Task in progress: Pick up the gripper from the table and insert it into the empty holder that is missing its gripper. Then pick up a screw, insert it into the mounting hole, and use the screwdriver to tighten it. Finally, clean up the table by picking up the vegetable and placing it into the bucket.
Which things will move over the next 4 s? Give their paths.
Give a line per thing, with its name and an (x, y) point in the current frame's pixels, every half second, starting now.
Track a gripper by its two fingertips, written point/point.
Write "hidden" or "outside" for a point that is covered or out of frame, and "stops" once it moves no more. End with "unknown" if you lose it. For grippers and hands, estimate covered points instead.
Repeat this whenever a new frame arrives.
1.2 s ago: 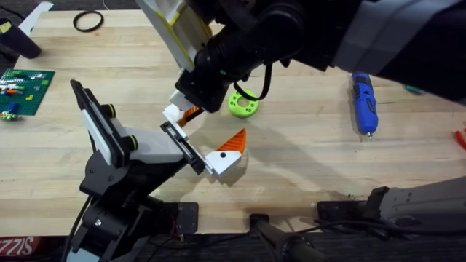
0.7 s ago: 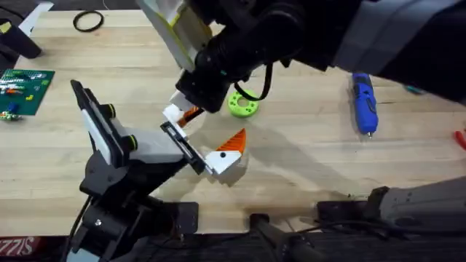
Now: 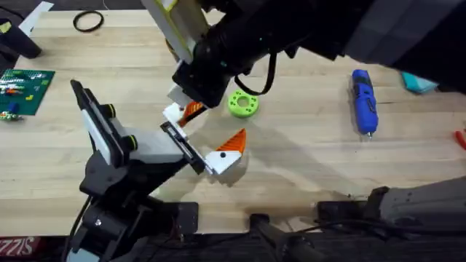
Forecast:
right gripper: (180, 99)/(185, 103) (179, 103)/(184, 107) (178, 107)/(183, 111) (178, 107)/(183, 111) (178, 106)/(183, 111) (179, 107)/(184, 111) (179, 108)/(184, 113) stops

